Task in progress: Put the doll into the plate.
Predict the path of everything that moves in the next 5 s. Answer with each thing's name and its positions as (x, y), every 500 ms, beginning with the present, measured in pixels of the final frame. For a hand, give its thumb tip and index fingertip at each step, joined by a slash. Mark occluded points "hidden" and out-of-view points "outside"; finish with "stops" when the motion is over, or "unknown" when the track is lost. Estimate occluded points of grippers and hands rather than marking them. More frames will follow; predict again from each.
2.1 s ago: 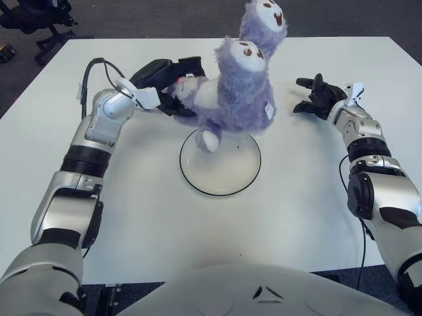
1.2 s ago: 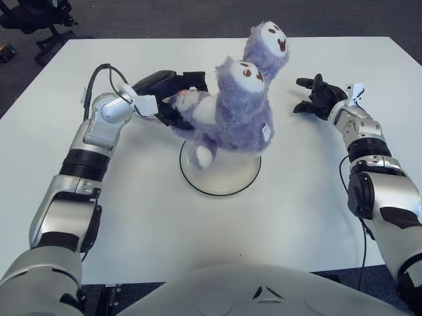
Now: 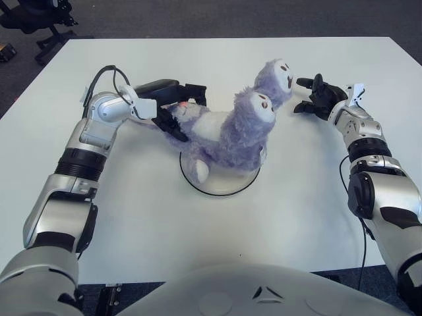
purple plush rabbit doll: (225, 128) (226, 130) (229, 139) (232, 138) (233, 138) (233, 138) (233, 138) (234, 138) stops
left robot hand: (187, 140)/(205, 109) (187, 141)/(206, 109) (187, 140)/(214, 109) (190, 135)/(220, 97) (194, 134)/(225, 92) (196, 123)/(222, 76) (180, 90)/(195, 54) (159, 57)/(157, 36) (158, 61)/(144, 37) (168, 91)/(156, 71) (170, 100)/(159, 79)
right robot hand: (294, 111)/(297, 81) (294, 111)/(297, 81) (294, 111)/(297, 81) (295, 111)/(297, 81) (295, 111)/(298, 81) (295, 111)/(298, 81) (296, 112)/(298, 82) (297, 112)/(299, 82) (298, 112)/(300, 82) (303, 112)/(306, 84) (307, 109)/(310, 92)

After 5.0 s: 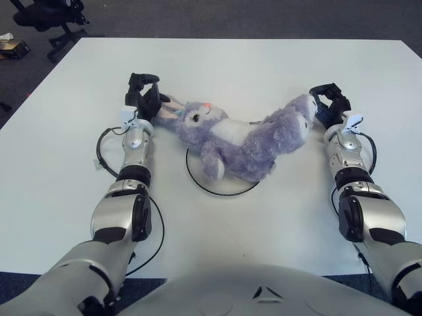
purple plush rabbit doll: (237, 138) (238, 138) (239, 139) (240, 139) (240, 140) (243, 142) (255, 150) (260, 152) (263, 154) stops
black-rimmed glass plate: (226, 161) (226, 161) (226, 161) (226, 161) (226, 162) (228, 164) (236, 173) (240, 177) (241, 178) stops
left robot hand: (170, 100)/(159, 79) (173, 103)/(164, 82) (174, 105)/(166, 84) (175, 106)/(167, 85) (175, 107)/(167, 86) (175, 111)/(167, 90) (179, 119)/(171, 97) (180, 122)/(174, 100) stops
right robot hand: (307, 109)/(310, 92) (309, 109)/(313, 94) (309, 108)/(313, 95) (310, 108)/(312, 95) (309, 106)/(313, 95) (307, 106)/(314, 94) (298, 112)/(313, 95) (296, 113)/(313, 96) stops

